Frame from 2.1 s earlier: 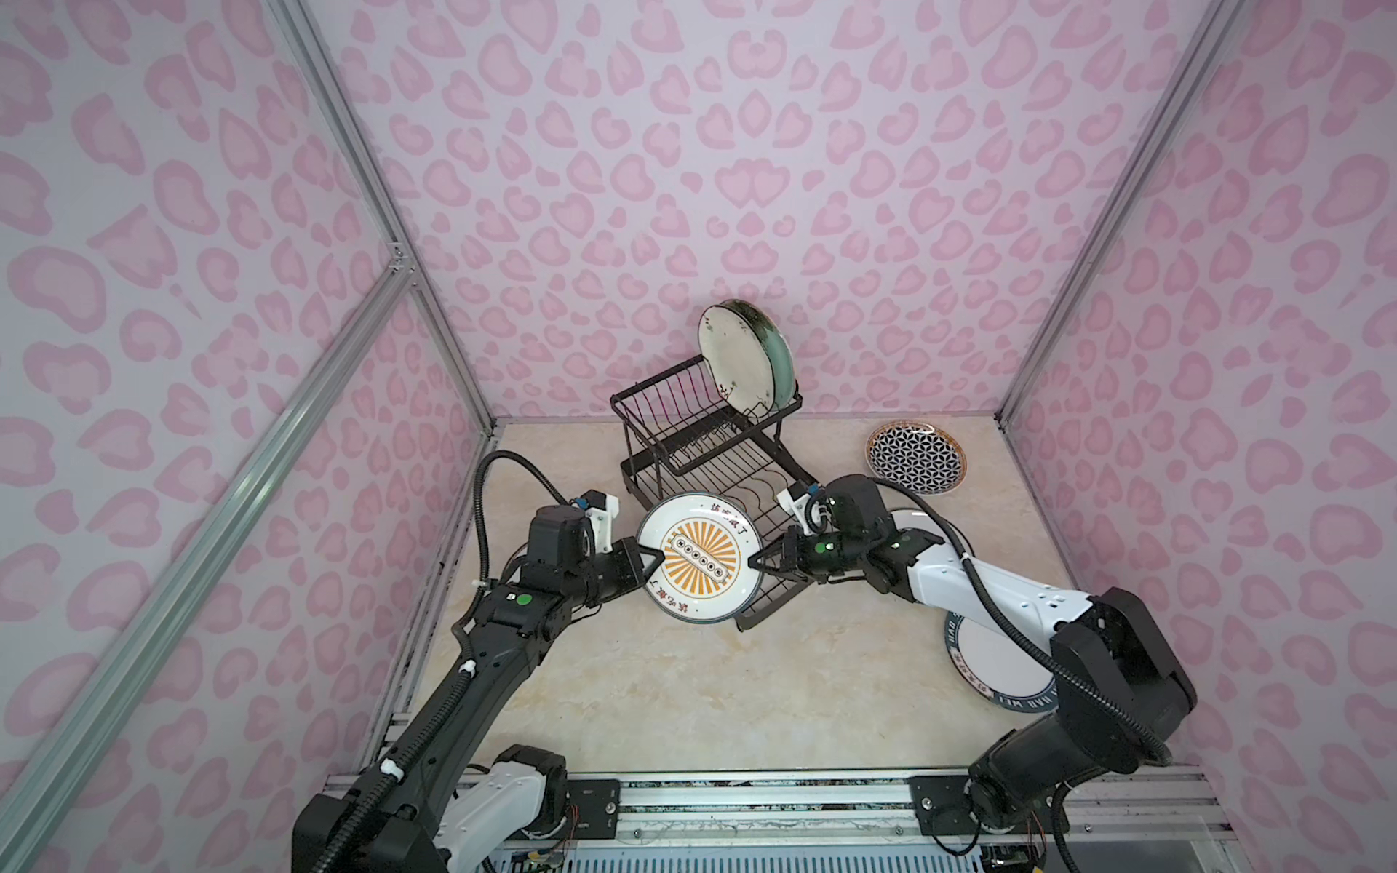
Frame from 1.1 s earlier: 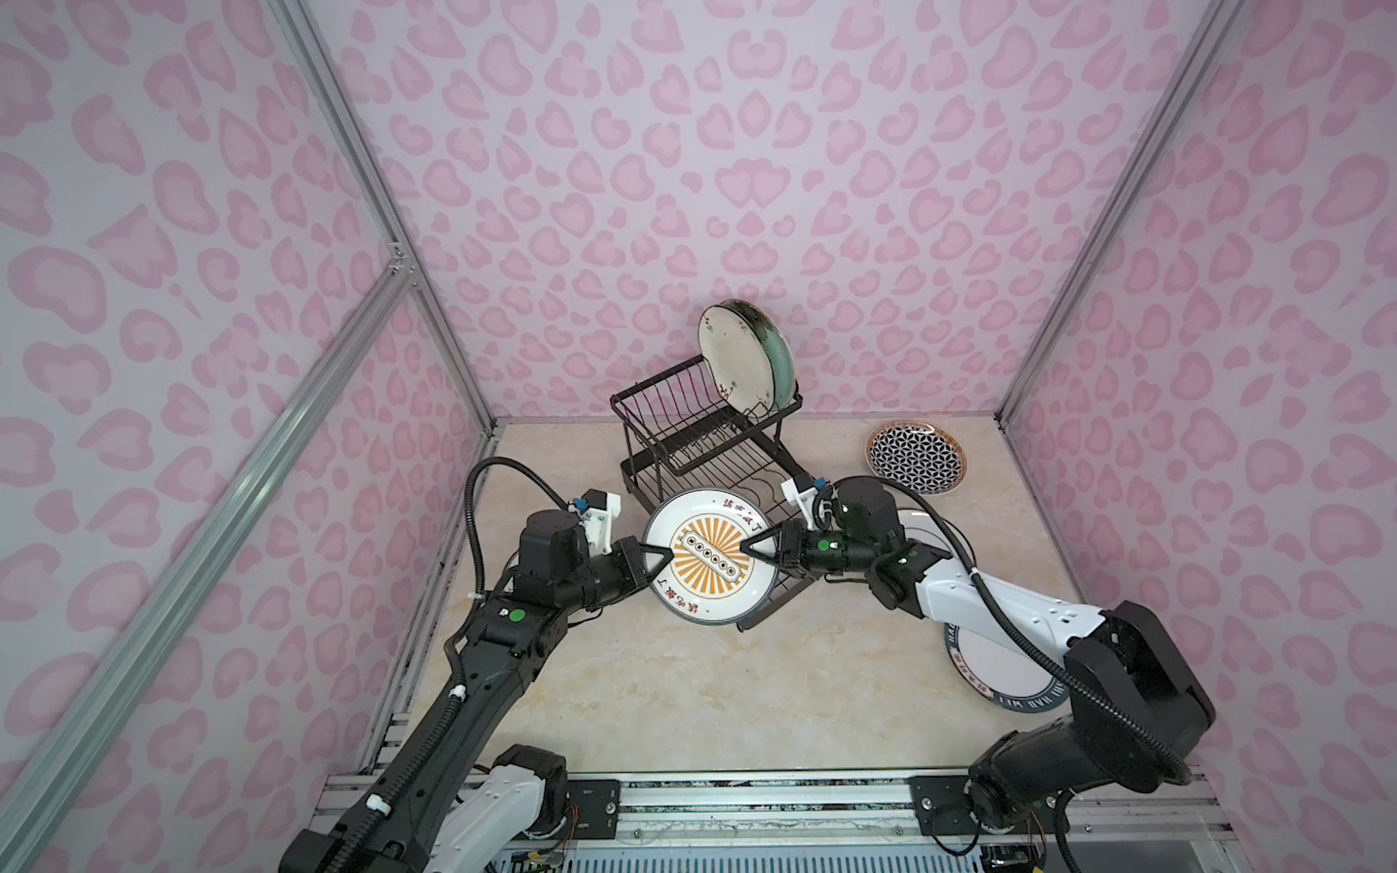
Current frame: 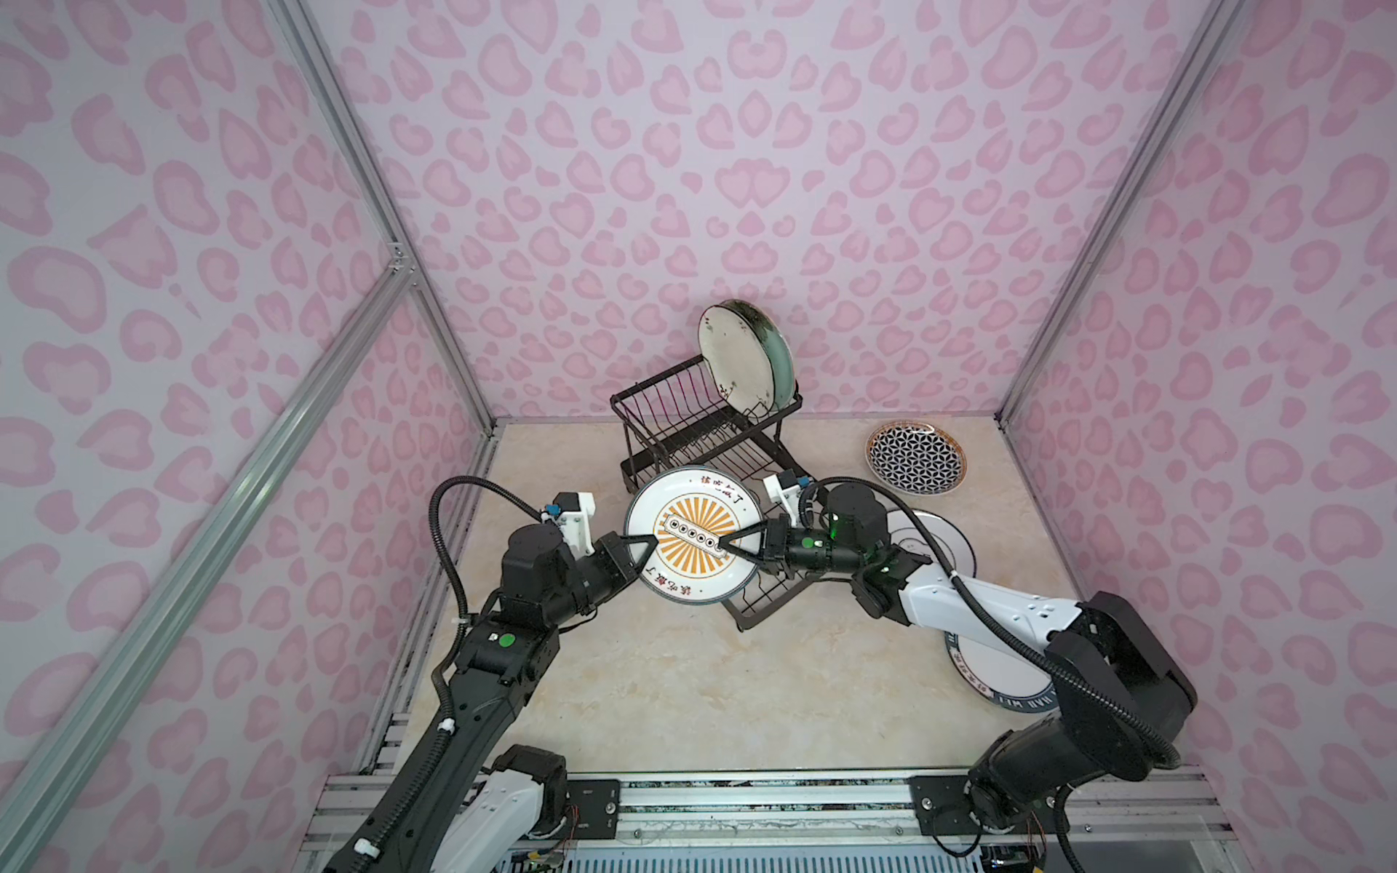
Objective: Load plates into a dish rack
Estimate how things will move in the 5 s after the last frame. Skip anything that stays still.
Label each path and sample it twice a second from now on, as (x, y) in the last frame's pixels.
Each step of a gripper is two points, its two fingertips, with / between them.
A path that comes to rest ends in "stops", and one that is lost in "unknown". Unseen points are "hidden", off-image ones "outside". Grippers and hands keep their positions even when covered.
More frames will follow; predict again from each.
large orange sunburst plate: (694, 535) (703, 537) (728, 530) (745, 519) (760, 495) (773, 423) (762, 346) (714, 327) (698, 333) (706, 342) (712, 348)
robot's left gripper: (656, 543)/(657, 542) (652, 548)/(665, 539) (643, 547)/(659, 538) (626, 521)/(645, 511) (611, 524)/(632, 515) (607, 540)/(628, 531) (608, 541)/(629, 533) stops
robot's right gripper: (720, 544)/(721, 545) (730, 544)/(731, 545) (754, 541)/(755, 543) (771, 526)/(773, 527) (787, 509)/(788, 509) (802, 437)/(804, 438) (789, 353)/(792, 353) (739, 332)/(743, 330) (725, 335)/(729, 334) (736, 342)/(739, 341) (738, 345)/(742, 343)

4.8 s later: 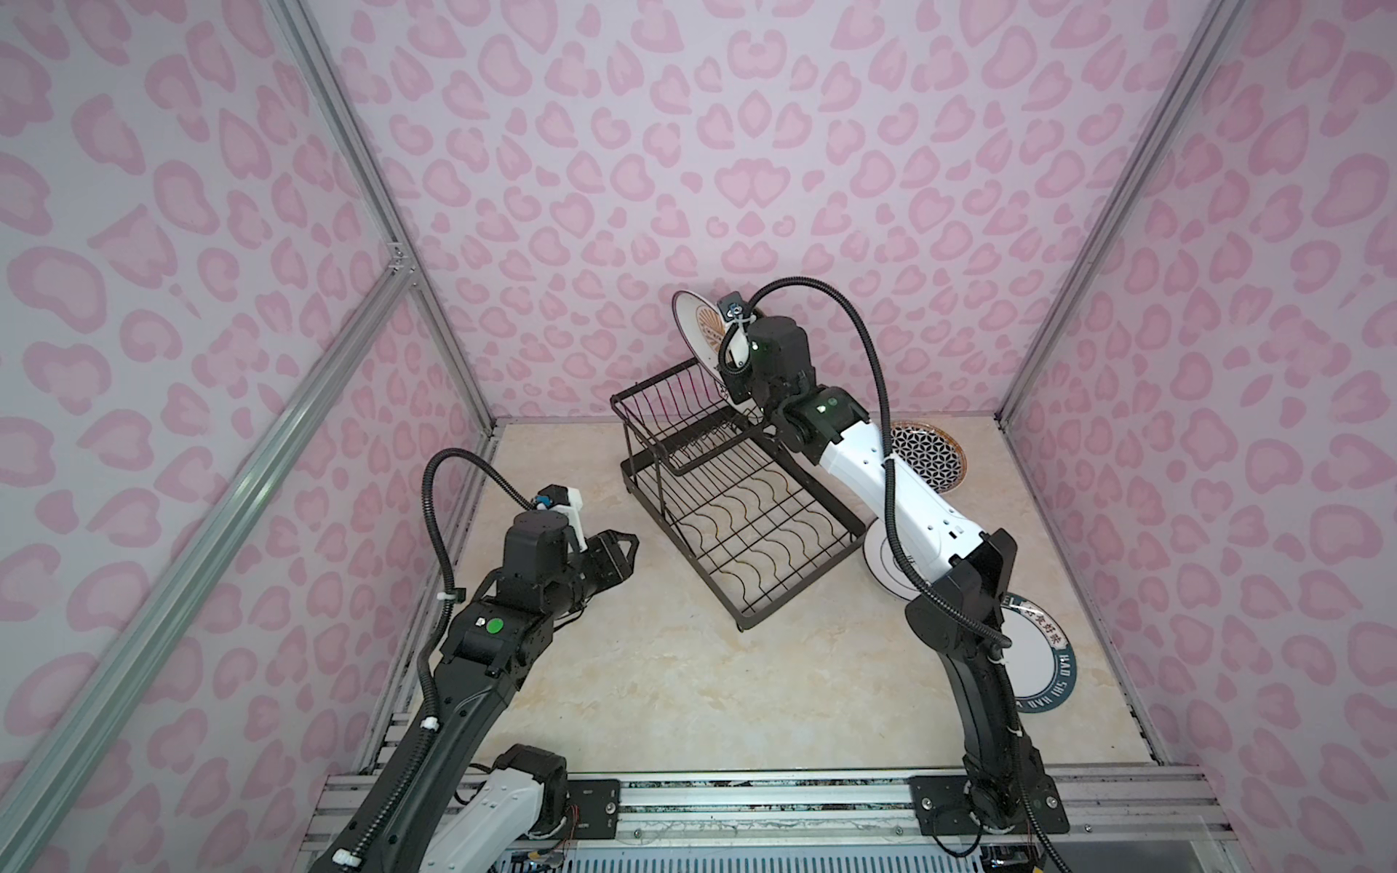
robot's left gripper: (617, 548)/(637, 539) (617, 548)/(637, 538) (617, 548)/(637, 538) (617, 548)/(637, 538) (617, 545)/(637, 536) (618, 544)/(638, 535) (618, 544)/(638, 535) (618, 544)/(637, 535) (593, 555)/(614, 542) (570, 618)/(587, 599) (546, 640)/(557, 617)
robot's right gripper: (737, 344)/(740, 343) (738, 346)/(741, 345) (742, 351)/(746, 349) (745, 362)/(748, 361) (745, 368)/(749, 366) (741, 370)/(755, 364) (743, 356)/(763, 348) (747, 351)/(767, 343) (769, 352)/(791, 344) (735, 516)/(749, 512) (662, 581)/(670, 581)

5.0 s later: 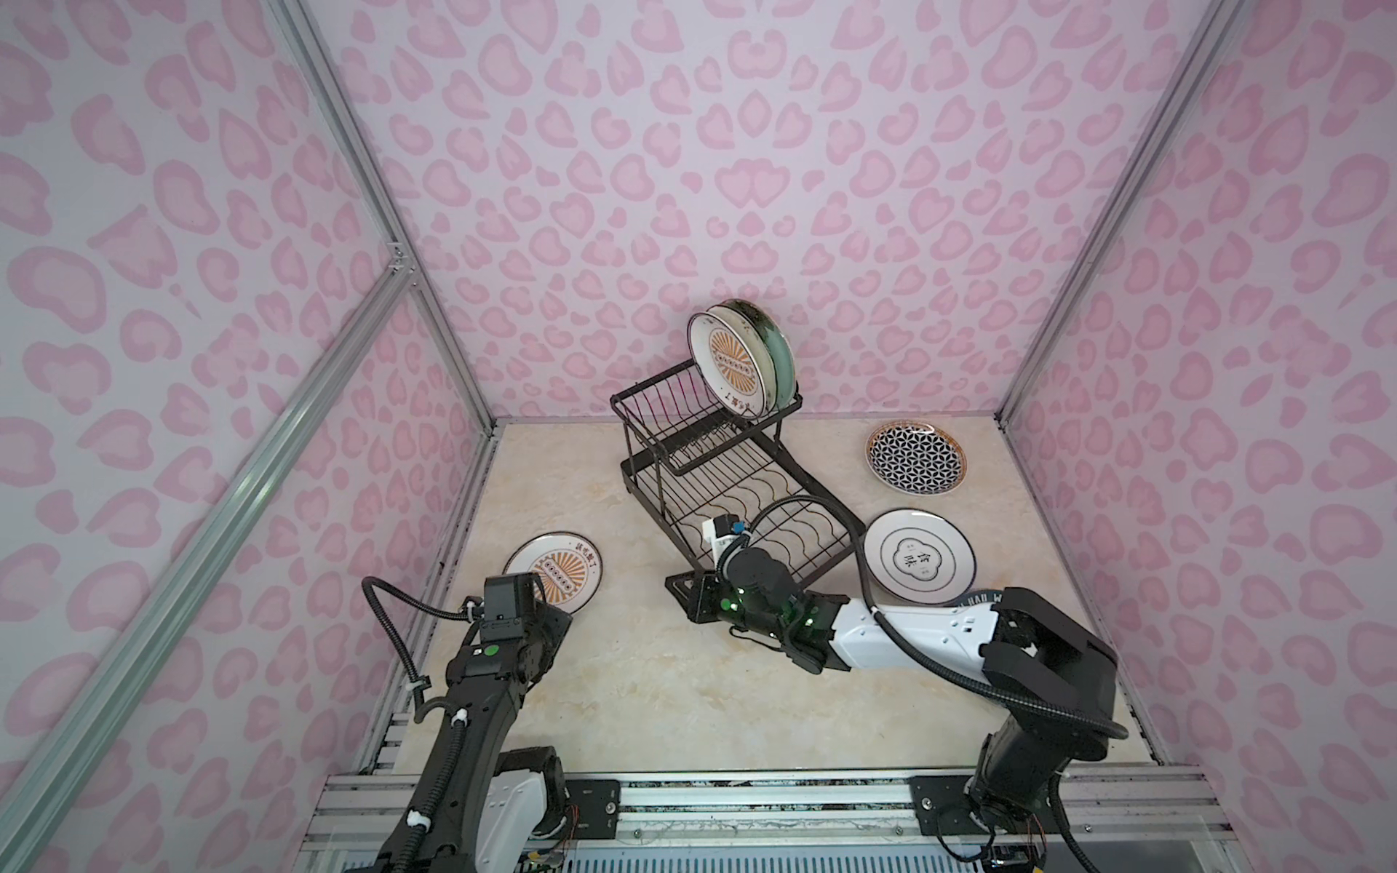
small orange sunburst plate: (552, 576) (552, 576) (553, 575) (556, 570) (558, 569) (571, 568) (581, 567) stops
robot's left gripper: (547, 640)/(559, 616) (538, 650)/(546, 626) (536, 638)/(542, 615) (538, 617)/(542, 599) (541, 612)/(542, 606) (552, 609)/(553, 605) (564, 613)/(566, 609) (571, 610)/(573, 606) (571, 613)/(573, 609) stops
robot's right gripper: (667, 580)/(676, 580) (618, 581)/(627, 583) (623, 587)/(631, 590) (627, 585)/(634, 588) (627, 584)/(635, 587) (635, 581)/(643, 584) (625, 567)/(636, 571) (635, 568)/(647, 573) (632, 562)/(645, 566) (634, 566)/(647, 571) (622, 558)/(635, 562)

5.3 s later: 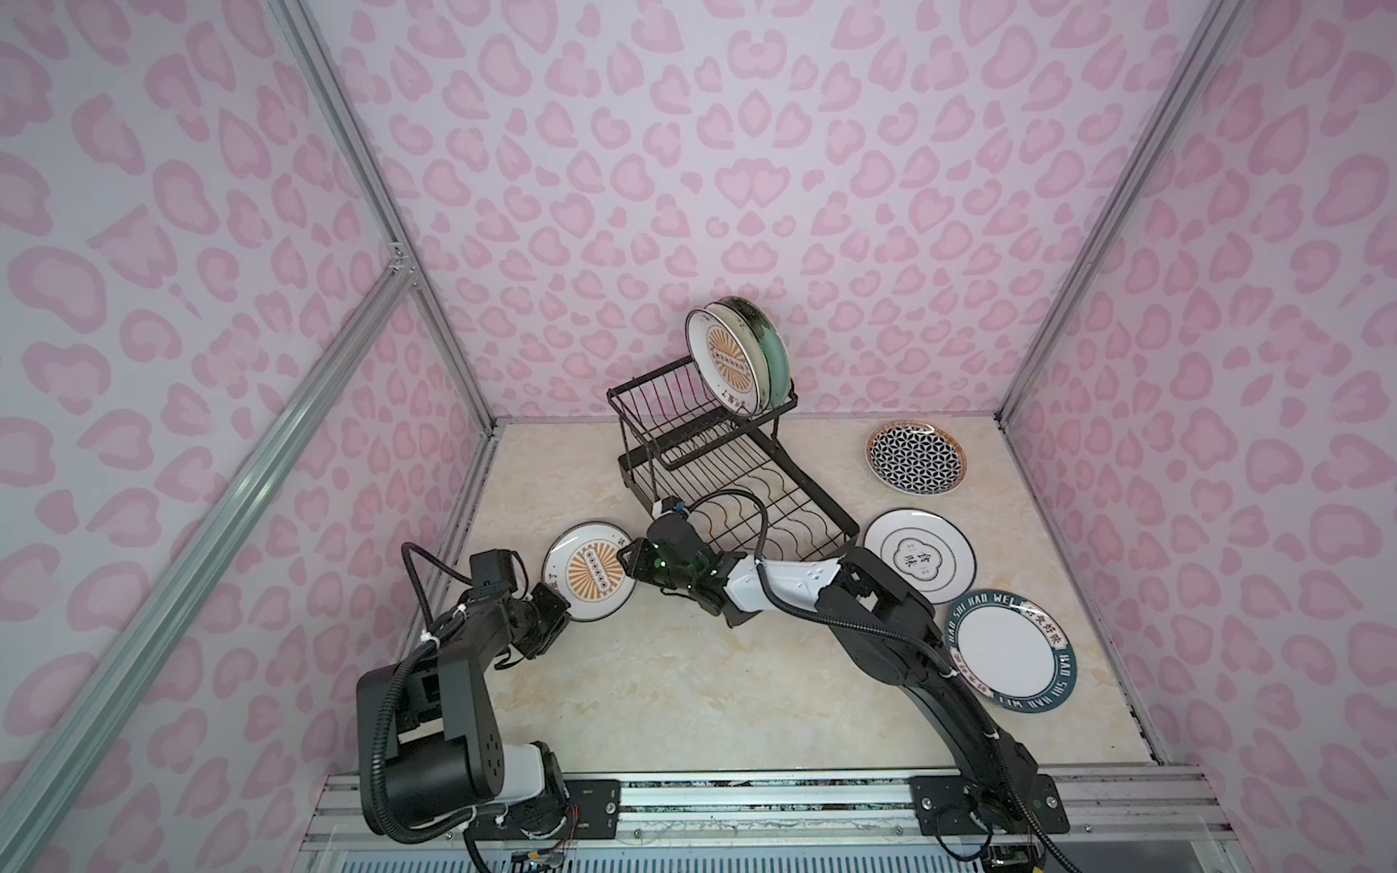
small orange sunburst plate: (589, 572) (591, 572) (583, 568) (589, 567) (607, 581) (627, 565) (657, 466) (690, 379) (694, 347) stops
robot's left gripper: (566, 621)/(569, 617) (567, 621)/(570, 617) (565, 620)/(568, 616) (558, 611)/(566, 601) (529, 594)/(540, 579) (521, 594)/(532, 579) (523, 594)/(534, 579) (527, 595)/(537, 580) (527, 591)/(537, 576) (531, 598)/(541, 583) (532, 601)/(542, 587)
robot's right gripper: (617, 557)/(630, 562) (616, 582)/(626, 585) (611, 576)/(613, 577) (618, 574)/(619, 574) (641, 584)/(642, 585) (661, 567)/(662, 567) (693, 474)/(695, 474) (724, 388)/(725, 387) (724, 354)/(726, 353) stops

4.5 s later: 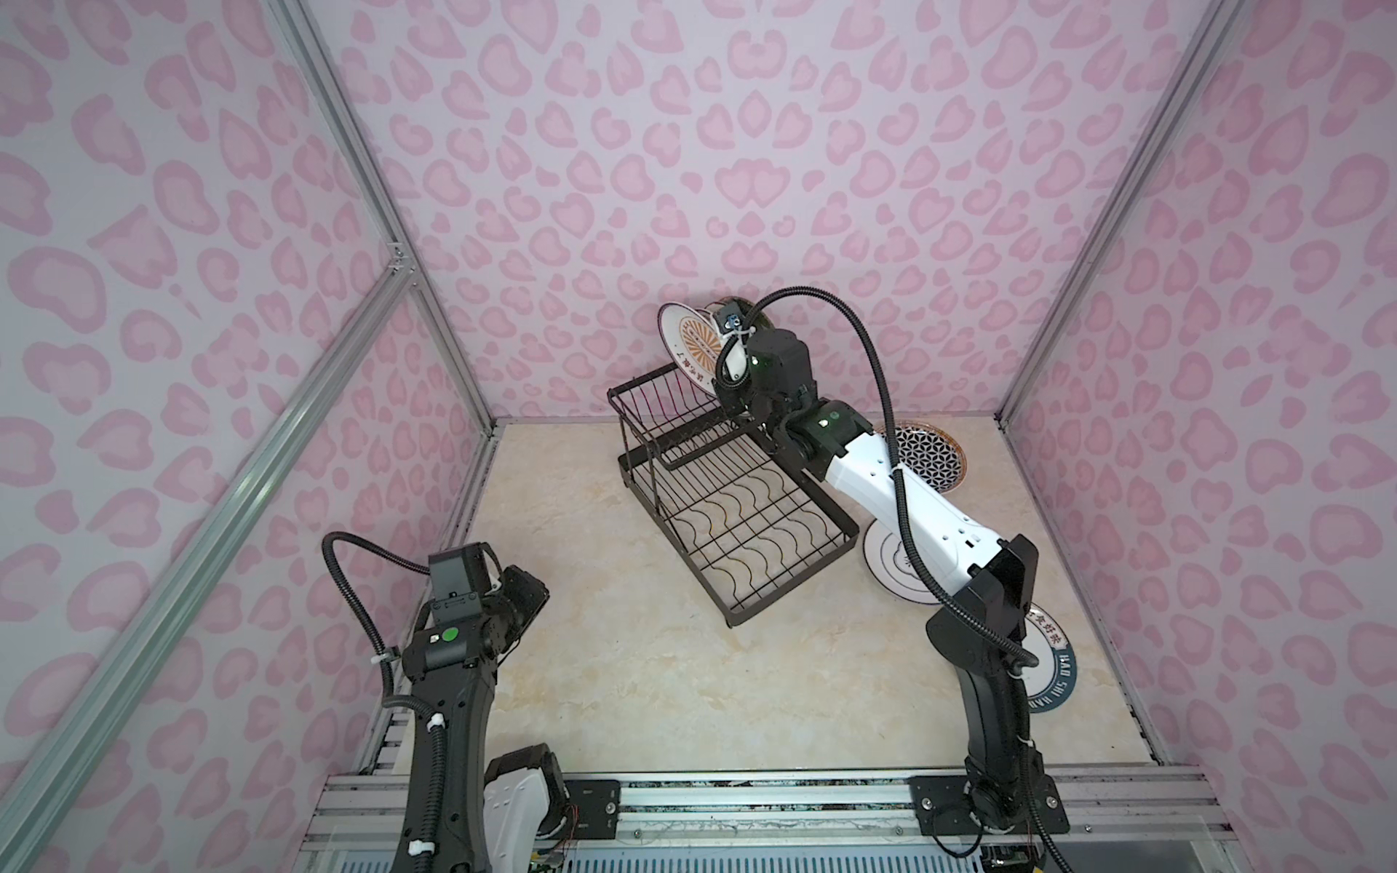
robot's left gripper: (531, 598)/(541, 583) (532, 601)/(542, 587) (532, 602)/(542, 587) (532, 601)/(542, 587) (532, 602)/(542, 587) (532, 602)/(542, 587) (533, 602)/(543, 587) (533, 600)/(544, 586) (534, 598)/(544, 583) (543, 587)/(555, 572) (603, 553)/(619, 543)
robot's right gripper: (727, 356)/(729, 356) (731, 349)/(733, 348) (731, 358)/(732, 357) (730, 366)/(732, 365) (730, 369)/(732, 369) (729, 374)/(731, 373) (722, 379)/(734, 374) (722, 370)/(743, 362) (730, 358)/(752, 350) (774, 351)/(796, 346) (902, 379)/(924, 382)

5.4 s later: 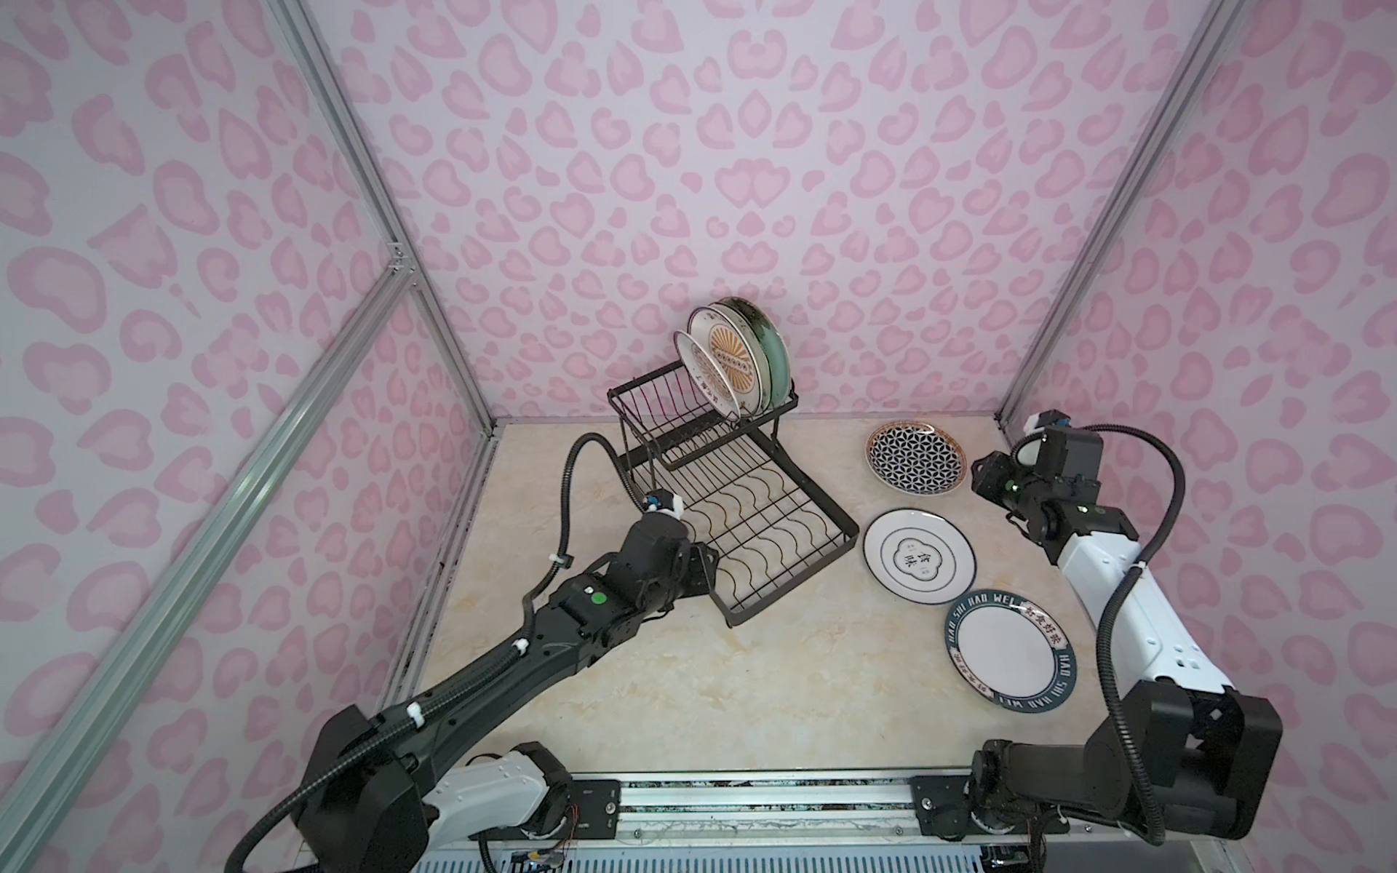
white plate with thin dark rim: (919, 554) (919, 554) (919, 554) (919, 554) (919, 554) (919, 554) (919, 555) (919, 554) (921, 548) (929, 528) (934, 513)
robot's left gripper: (700, 559)/(718, 555) (807, 577)/(825, 576) (838, 583)/(855, 582) (849, 586)/(866, 584) (855, 586)/(872, 584) (868, 575)/(885, 572) (871, 576)/(887, 572) (873, 578)/(889, 575) (871, 578)/(884, 575) (855, 549)/(870, 545) (800, 542)/(818, 536)
robot's right gripper: (975, 465)/(993, 475) (996, 519)/(1011, 532) (993, 519)/(1009, 531) (994, 530)/(1009, 543) (974, 528)/(986, 540) (954, 527)/(965, 536) (949, 532)/(959, 541) (947, 543)/(954, 548) (952, 538)/(953, 539) (973, 518)/(974, 519) (954, 493)/(955, 493)

